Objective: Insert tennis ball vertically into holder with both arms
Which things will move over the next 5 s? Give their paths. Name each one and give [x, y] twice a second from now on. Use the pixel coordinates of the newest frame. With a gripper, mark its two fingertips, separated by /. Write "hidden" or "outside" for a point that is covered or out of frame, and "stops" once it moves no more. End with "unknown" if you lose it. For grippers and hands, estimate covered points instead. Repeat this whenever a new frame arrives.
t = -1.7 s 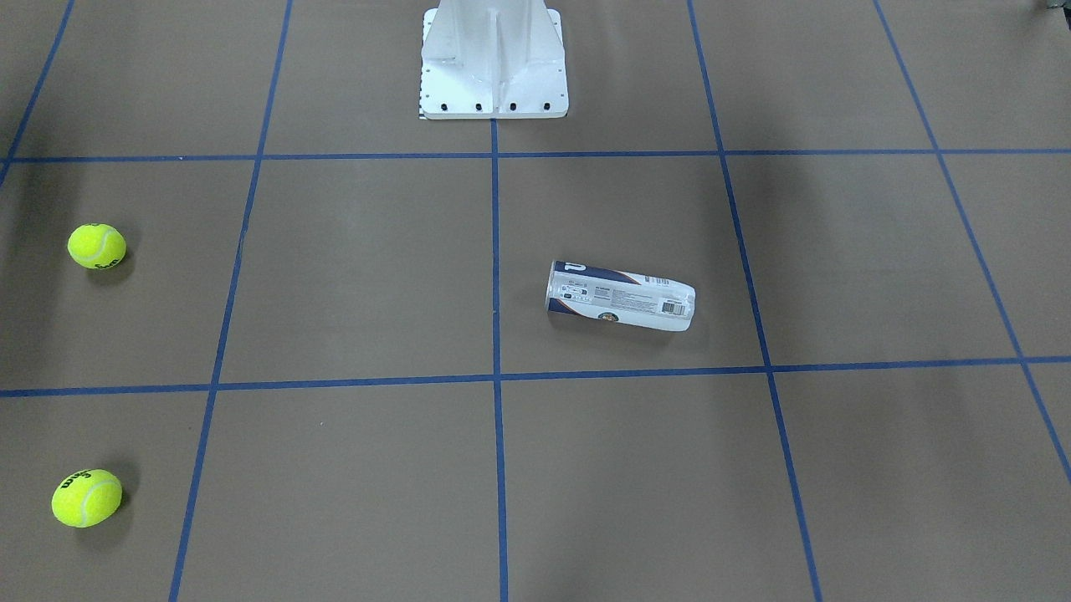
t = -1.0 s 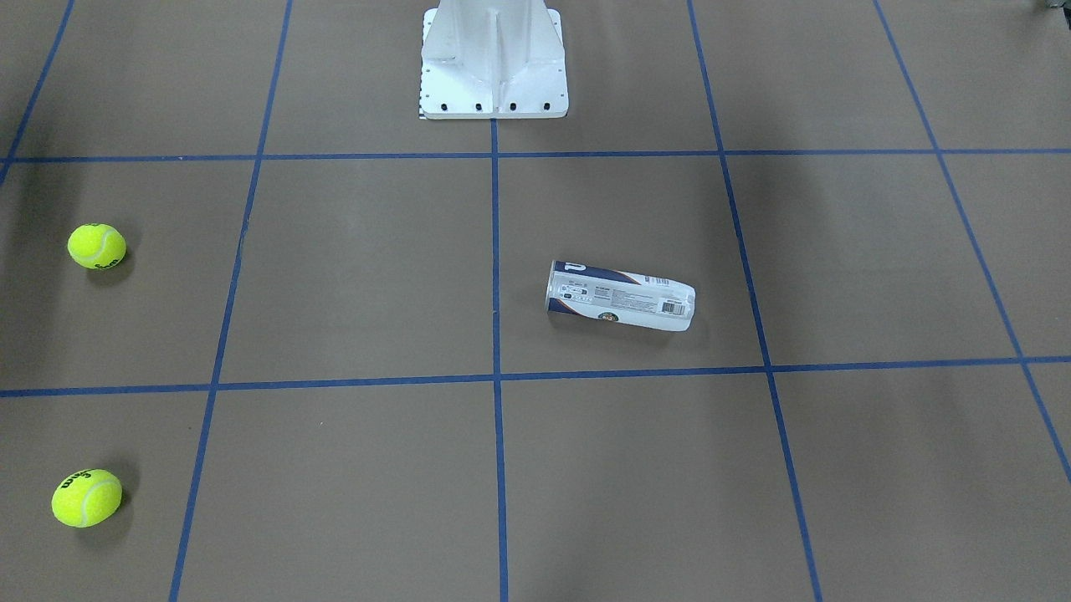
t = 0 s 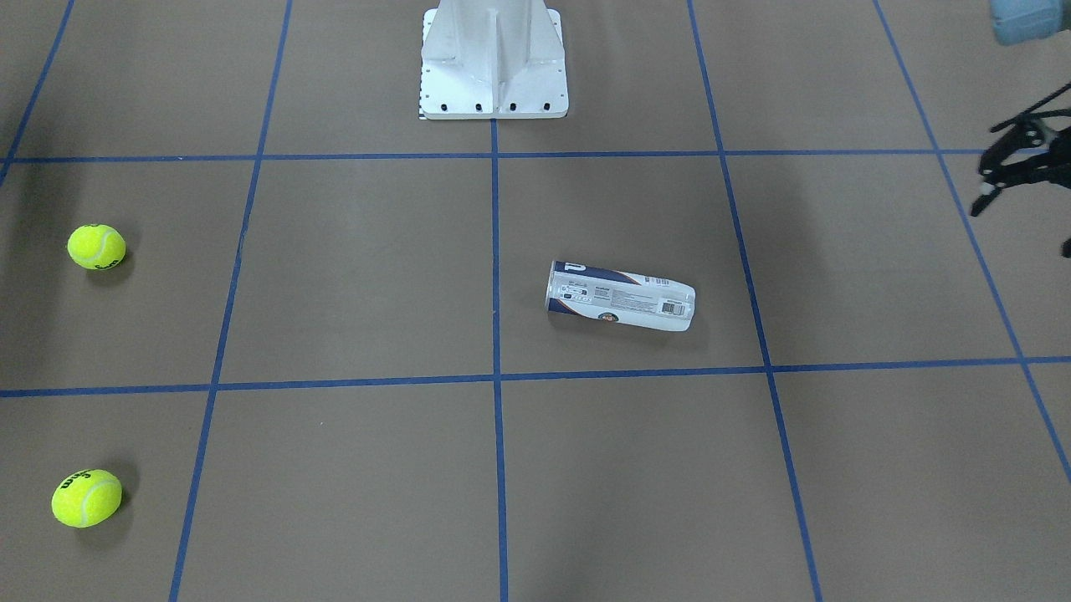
white and navy ball can: [621, 296] [621, 296] [621, 296] [621, 296] [621, 296] [621, 296] [621, 296] [621, 296] [621, 296] [618, 295] [599, 273]
robot's left gripper: [965, 242]/[890, 197] [690, 233]/[657, 176] [581, 275]/[568, 220] [542, 301]/[540, 250] [541, 302]/[540, 253] [543, 304]/[543, 256] [550, 308]/[550, 260] [550, 308]/[551, 262] [550, 307]/[550, 261] [547, 304]/[547, 263] [525, 279]/[520, 242]

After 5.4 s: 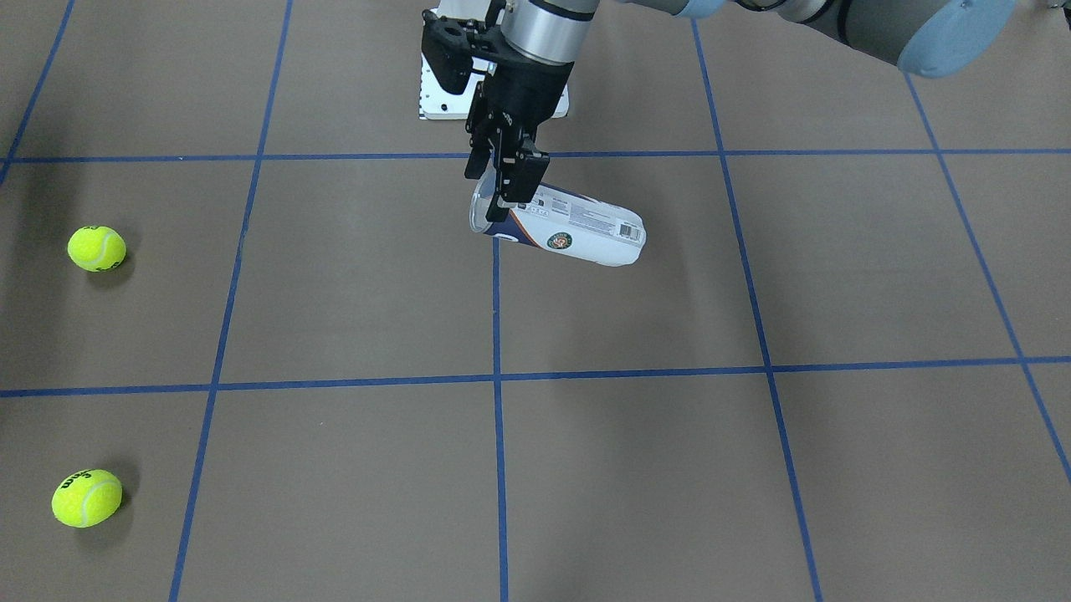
white and navy ball can: [559, 222] [516, 227] [491, 237] [510, 260] [529, 282] [546, 301] stops
robot's left gripper: [497, 218]/[478, 181] [479, 195]/[440, 153] [502, 232]/[457, 184] [551, 276]/[513, 227] [567, 287]/[531, 240] [570, 290]/[534, 243] [571, 291]/[534, 244] [574, 291]/[533, 238] [571, 284]/[527, 226] [570, 254]/[523, 192] [681, 260]/[626, 203]

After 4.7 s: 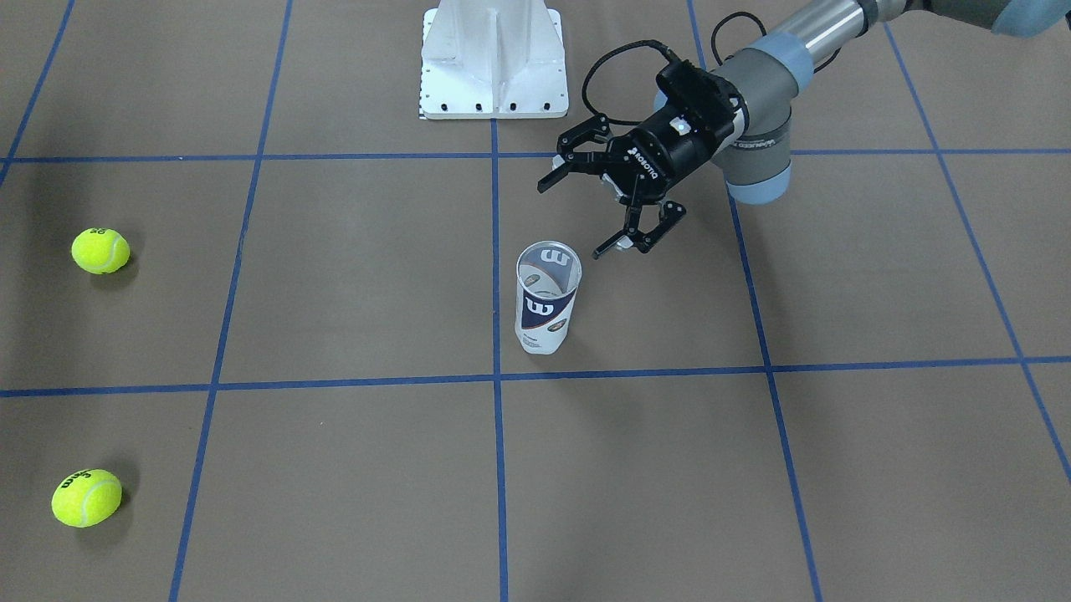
yellow tennis ball: [100, 251] [104, 250] [107, 250] [109, 249] [109, 249] [109, 249] [109, 249] [109, 249] [109, 249] [116, 255] [125, 264]
robot's left gripper: [598, 248]/[547, 188] [721, 267]/[669, 213] [737, 282]/[688, 232] [738, 288]/[690, 239] [736, 290]/[688, 241] [738, 292]/[690, 244] [739, 295]/[691, 247] [738, 296]/[690, 249] [719, 302]/[671, 253] [669, 292]/[626, 243] [625, 290]/[585, 245]
robot's right gripper: outside outside [25, 293]/outside [113, 268]/[51, 270] [121, 260]/[59, 264] [125, 261]/[62, 266] [141, 256]/[79, 262] [139, 257]/[91, 262] [137, 256]/[94, 262] [137, 264]/[94, 274] [149, 268]/[105, 280]

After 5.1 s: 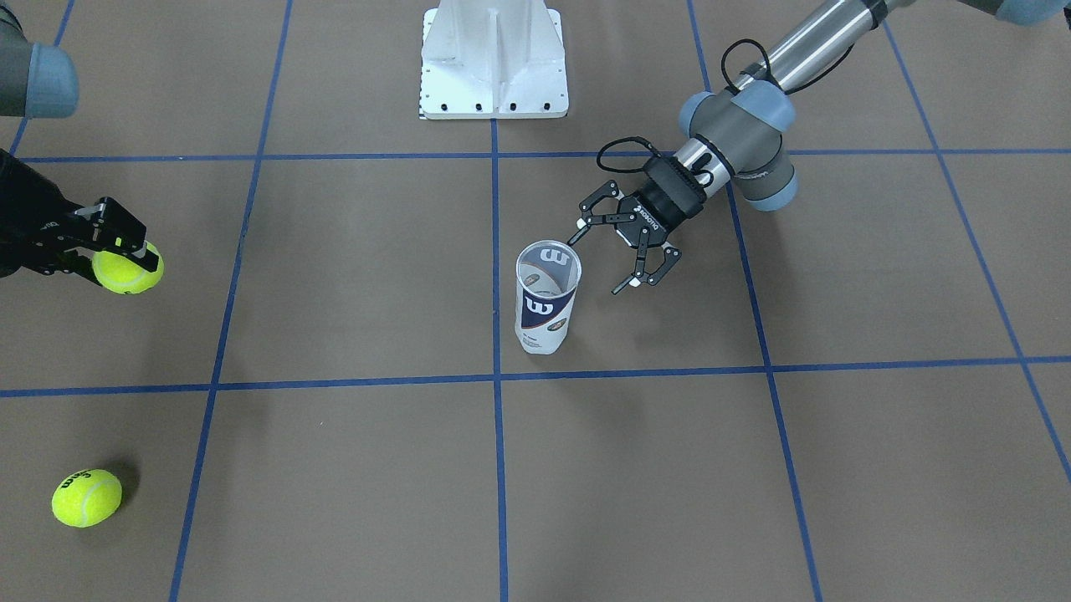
yellow tennis ball: [127, 266] [152, 264] [166, 263] [170, 262] [172, 261] [172, 261] [172, 261] [172, 261] [188, 260] [258, 244] [347, 222]
robot's left gripper: [613, 291]/[572, 247] [587, 293]/[546, 250] [569, 300]/[527, 257] [572, 305]/[530, 263] [576, 310]/[533, 269] [578, 315]/[533, 274] [565, 324]/[521, 283] [569, 330]/[524, 289] [562, 335]/[517, 294] [557, 339]/[514, 300] [554, 340]/[517, 307]
robot's right gripper: [154, 269]/[109, 282] [178, 270]/[132, 281] [196, 269]/[151, 279] [198, 269]/[153, 278] [199, 268]/[154, 278] [199, 267]/[154, 277] [198, 268]/[153, 277] [199, 267]/[154, 277] [213, 265]/[167, 276] [252, 256]/[206, 268] [347, 220]/[301, 232]

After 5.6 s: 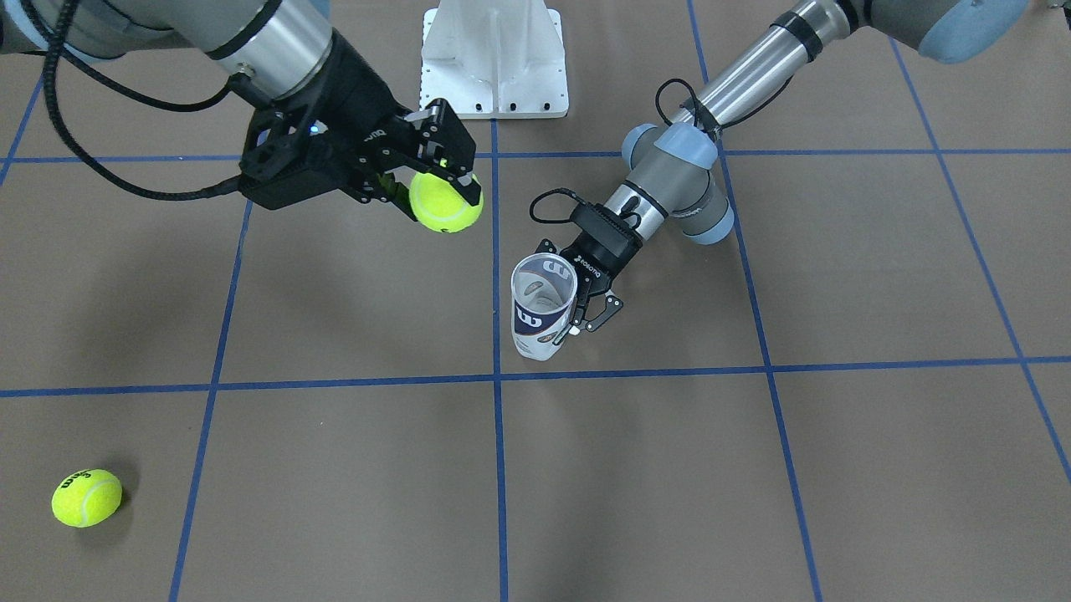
yellow tennis ball: [445, 199] [513, 244] [541, 267] [560, 285] [557, 297] [553, 310] [551, 320] stops
robot's right gripper: [473, 202]/[422, 216] [543, 250]/[489, 261] [593, 285]/[537, 292] [590, 290]/[535, 296] [582, 293]/[528, 298] [592, 286]/[518, 293] [577, 281]/[501, 289] [363, 371]/[281, 383] [191, 455]/[103, 474] [119, 500]/[32, 526] [97, 497]/[11, 522]

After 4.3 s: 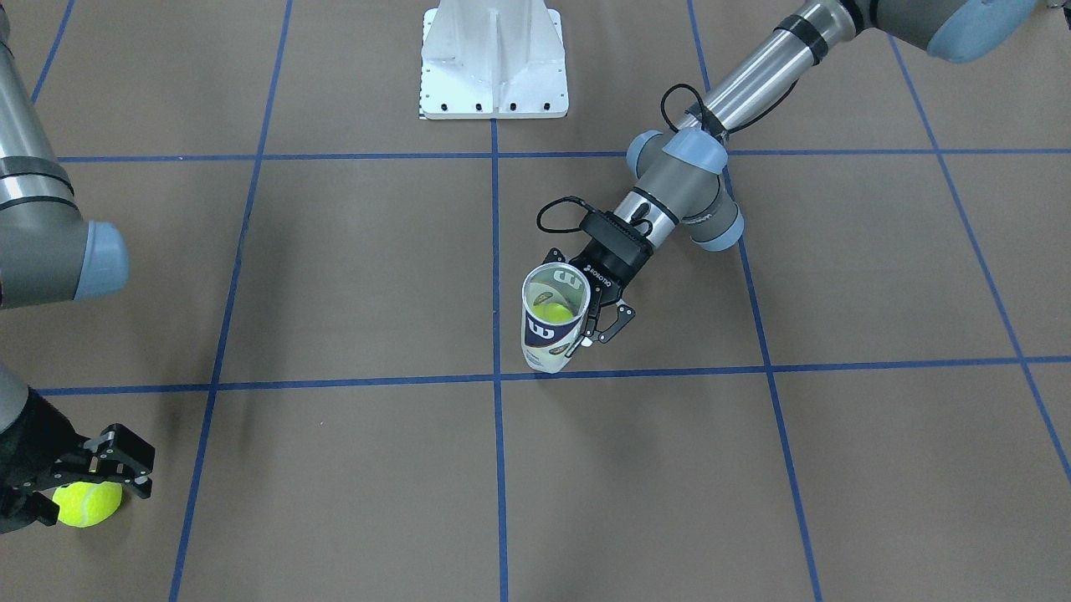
yellow tennis ball with black logo: [87, 497] [87, 497] [87, 497] [87, 497] [87, 512] [113, 510] [278, 407] [374, 354] [471, 300] [550, 258] [548, 272]
robot's right gripper: [148, 493]/[61, 517] [99, 498]/[12, 525] [106, 494]/[21, 519] [119, 490]/[39, 513] [118, 498]/[60, 516] [128, 519]/[65, 538] [317, 401]/[255, 411] [553, 267]/[494, 277] [587, 248]/[531, 258] [580, 257]/[525, 265] [574, 267]/[520, 274]

